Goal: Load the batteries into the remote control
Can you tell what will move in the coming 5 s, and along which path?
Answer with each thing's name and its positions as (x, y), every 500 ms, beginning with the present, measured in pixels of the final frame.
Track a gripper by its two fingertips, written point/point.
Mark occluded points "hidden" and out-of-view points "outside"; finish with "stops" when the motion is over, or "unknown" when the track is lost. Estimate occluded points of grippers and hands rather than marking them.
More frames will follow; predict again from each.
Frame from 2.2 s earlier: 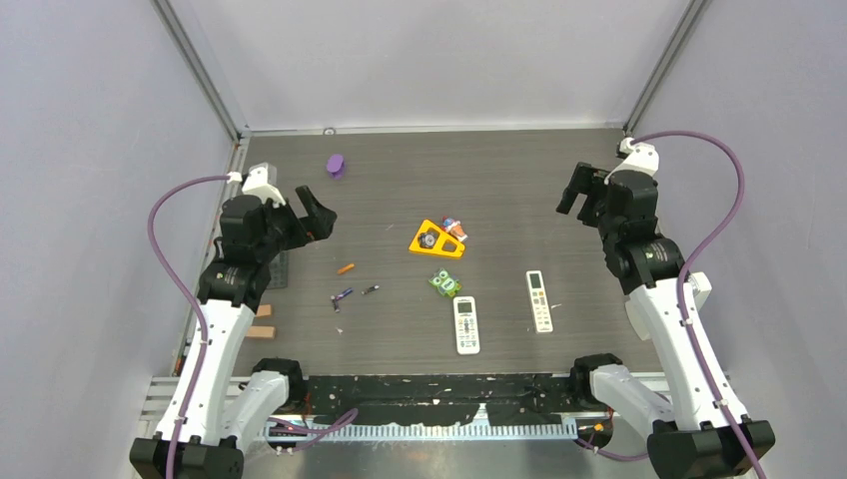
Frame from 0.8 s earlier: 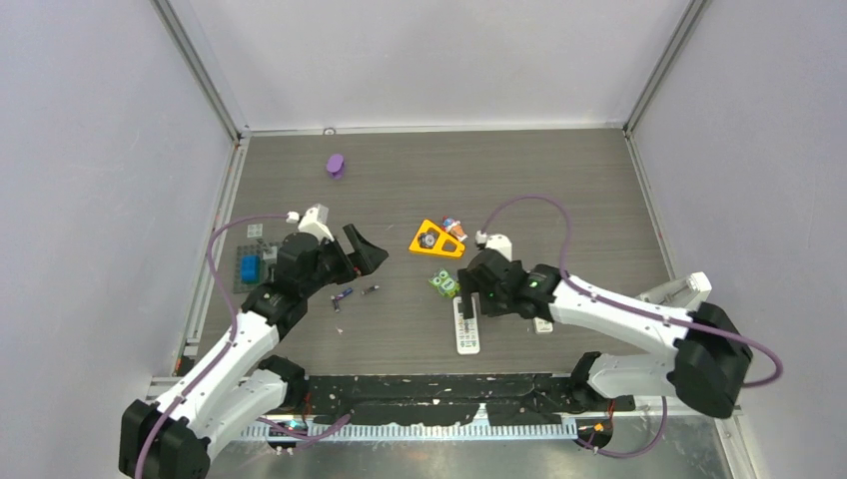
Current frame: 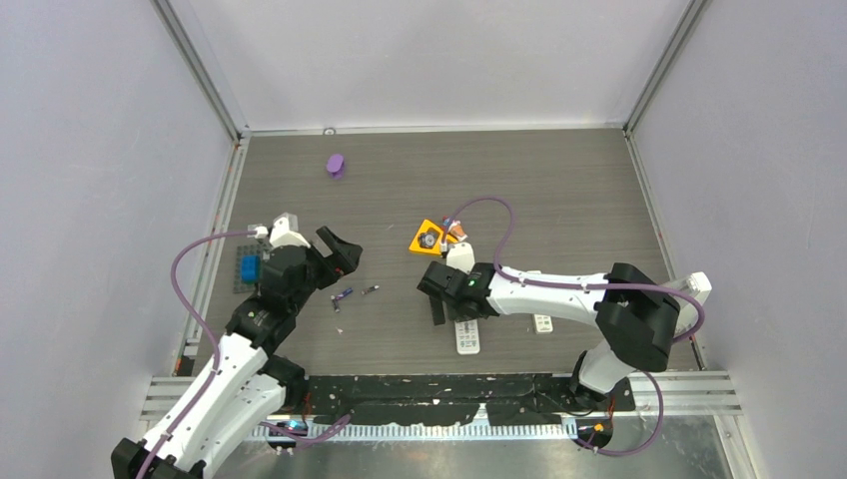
white remote control: (466, 324) (465, 318) (452, 292) (423, 256) (412, 243) (408, 238) (395, 236) (384, 239) (386, 243) (387, 244) (400, 243)
robot's left gripper: (329, 261)/(358, 246) (328, 263)/(357, 248) (354, 251)/(381, 252) (406, 245)/(410, 261) (421, 253)/(420, 255) (421, 250)/(423, 248) (395, 251)/(403, 241) (394, 258)/(398, 243) (396, 258)/(398, 242) (394, 263)/(396, 239) (369, 251)/(384, 238)
robot's right gripper: (445, 315)/(481, 307) (457, 315)/(478, 314) (439, 271)/(458, 269) (408, 239)/(414, 237) (401, 230)/(404, 229) (402, 231)/(416, 232) (398, 264)/(426, 249) (389, 261)/(414, 248) (383, 257)/(402, 248) (386, 256)/(395, 252) (412, 239)/(419, 237)

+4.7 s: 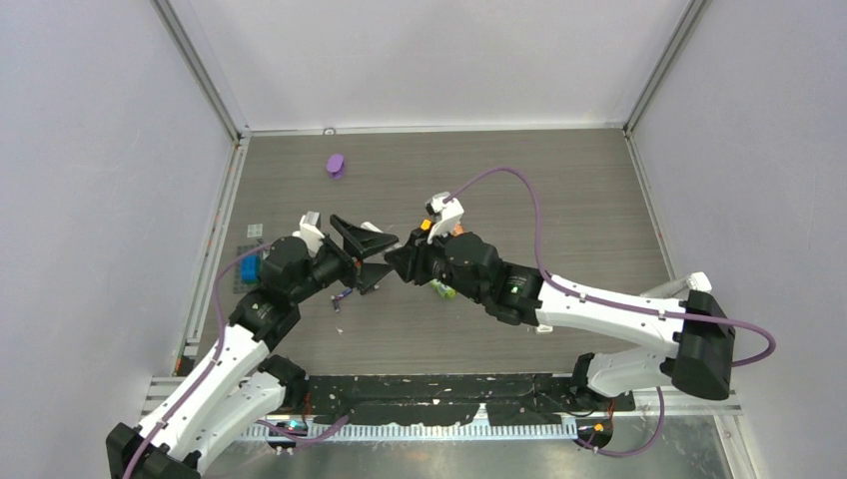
white remote control: (389, 243) (408, 243) (405, 258) (403, 266) (401, 267) (399, 268) (398, 269) (404, 290) (403, 309) stops
white battery cover: hidden (418, 247) (416, 261) (415, 269) (414, 269) (412, 270) (412, 270) (415, 289) (414, 306) stops
robot's left gripper: (390, 264)/(394, 236) (367, 243)/(384, 239) (380, 242)/(389, 248) (383, 253)/(385, 258) (385, 261)/(385, 269) (383, 258)/(384, 266) (383, 261)/(384, 264) (398, 285)/(400, 283) (392, 305)/(396, 302) stops
robot's right gripper: (388, 255)/(397, 251) (416, 241)/(421, 239) (415, 265)/(418, 263) (411, 266)/(414, 265) (407, 261)/(409, 260) (408, 267)/(410, 266) (408, 266)/(413, 264) (432, 266)/(452, 267) (428, 305)/(438, 305) (419, 309)/(429, 309) (414, 305)/(424, 306)

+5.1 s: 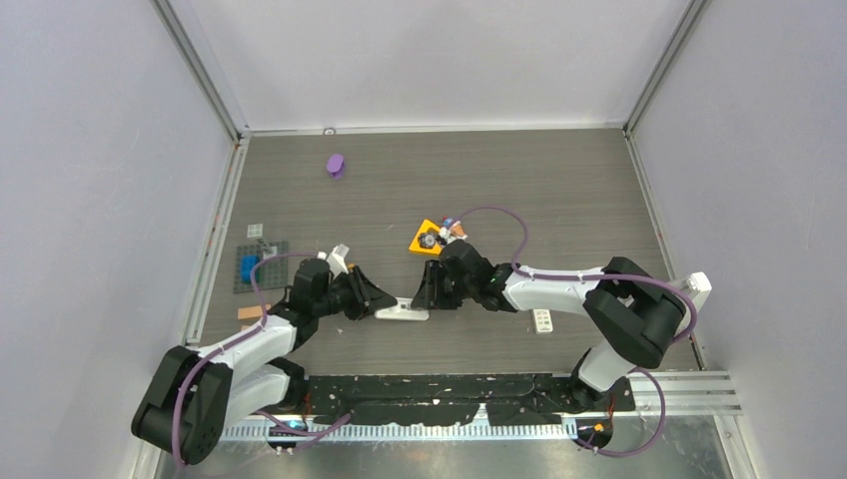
white remote control: (401, 310) (401, 307) (397, 303) (390, 300) (373, 296) (357, 285) (369, 294) (380, 308) (380, 310) (383, 293) (380, 273)
white battery cover: (412, 307) (411, 304) (408, 299) (421, 298) (435, 299) (431, 304) (430, 304) (430, 304) hidden hidden hidden
robot's left gripper: (391, 304)/(395, 300) (391, 301)/(395, 297) (387, 297)/(391, 293) (380, 293)/(385, 289) (368, 288)/(375, 285) (356, 278)/(363, 276) (367, 277)/(374, 281) (380, 300)/(382, 308) (382, 301)/(382, 310) (381, 266)/(386, 282) (381, 250)/(382, 256)
robot's right gripper: (413, 305)/(424, 306) (412, 302)/(421, 305) (410, 294)/(416, 299) (407, 281)/(412, 286) (419, 273)/(430, 276) (426, 292)/(444, 290) (407, 308)/(432, 281) (401, 334)/(406, 294) (399, 331)/(399, 322) (393, 320)/(395, 312) (385, 303)/(387, 297)

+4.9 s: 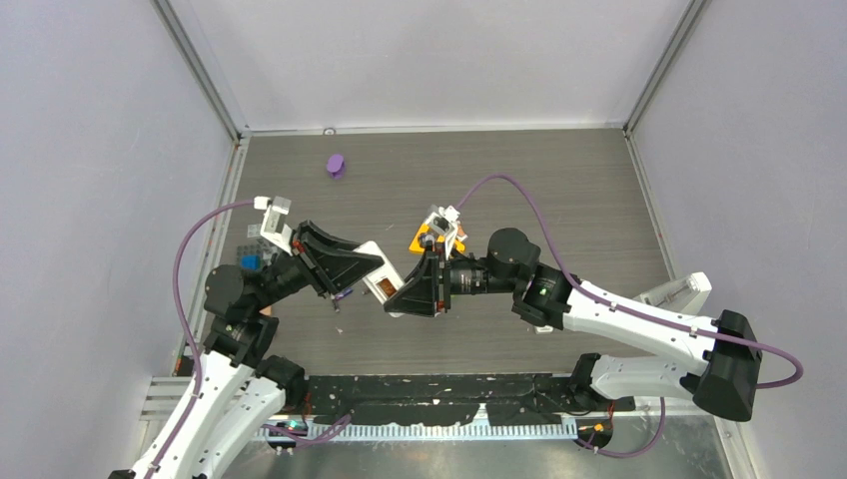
white remote control: (381, 275) (375, 265) (335, 269) (292, 273) (281, 275) (285, 276) (312, 282) (360, 290) (385, 285) stops
small black battery: (371, 288) (371, 288) (371, 288) (371, 288) (371, 288) (375, 287) (393, 275) (410, 272) (404, 285) (396, 291) (394, 292)
robot's left gripper: (381, 250)/(382, 256) (357, 234)/(362, 237) (282, 248)/(291, 245) (270, 255)/(279, 252) (267, 257)/(276, 253) (265, 256)/(274, 253) (306, 258)/(315, 257) (366, 266)/(372, 266) (381, 258)/(386, 256) stops
robot's right gripper: (385, 303)/(387, 297) (384, 291)/(399, 272) (372, 265)/(394, 267) (365, 276)/(382, 283) (366, 286)/(378, 291) (374, 289)/(378, 290) (394, 264)/(396, 264) (409, 268)/(410, 267) (402, 277)/(403, 275) (393, 289)/(394, 287) (393, 286)/(394, 284)

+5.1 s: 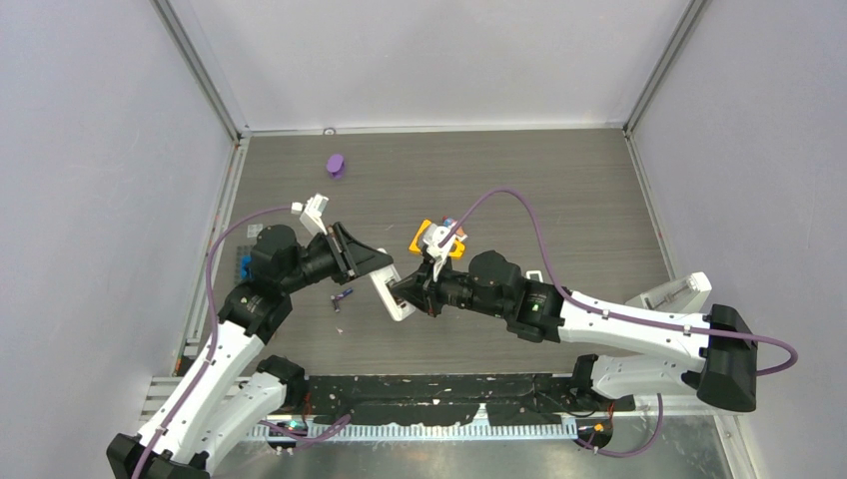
robot's right gripper: (394, 287)/(395, 285) (393, 286)/(394, 284) (394, 289)/(396, 286) (393, 294)/(398, 287) (394, 292)/(401, 283) (396, 290)/(405, 279) (396, 288)/(417, 265) (393, 280)/(411, 272) (394, 284)/(404, 281) stops

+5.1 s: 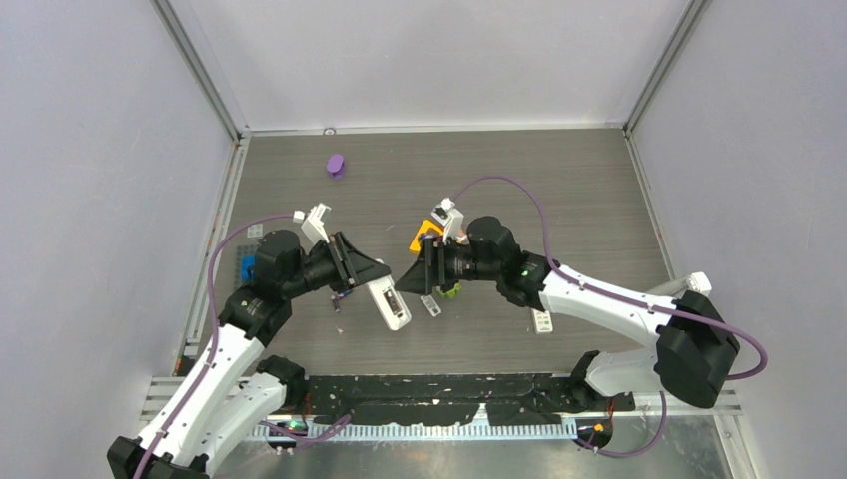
white remote control: (386, 295) (382, 290) (379, 286) (380, 294) (362, 288) (330, 287) (326, 298) (326, 298) (328, 295) (338, 296) (364, 295)
small black battery: (393, 303) (389, 299) (386, 295) (388, 301) (415, 302) (419, 303) (414, 306) (410, 308) hidden hidden hidden
robot's left gripper: (384, 270)/(388, 268) (381, 263)/(387, 261) (380, 265)/(387, 263) (379, 272)/(388, 273) (364, 267)/(373, 268) (325, 264)/(335, 262) (321, 274)/(330, 272) (321, 273)/(331, 271) (323, 271)/(333, 269) (333, 274)/(343, 272) (373, 269)/(379, 266)
robot's right gripper: (396, 287)/(409, 282) (398, 292)/(407, 284) (401, 286)/(412, 280) (436, 280)/(449, 276) (424, 291)/(441, 286) (409, 293)/(421, 288) (412, 301)/(421, 296) (406, 301)/(424, 291) (403, 313)/(414, 300) (409, 307)/(411, 306) (403, 254)/(405, 252)

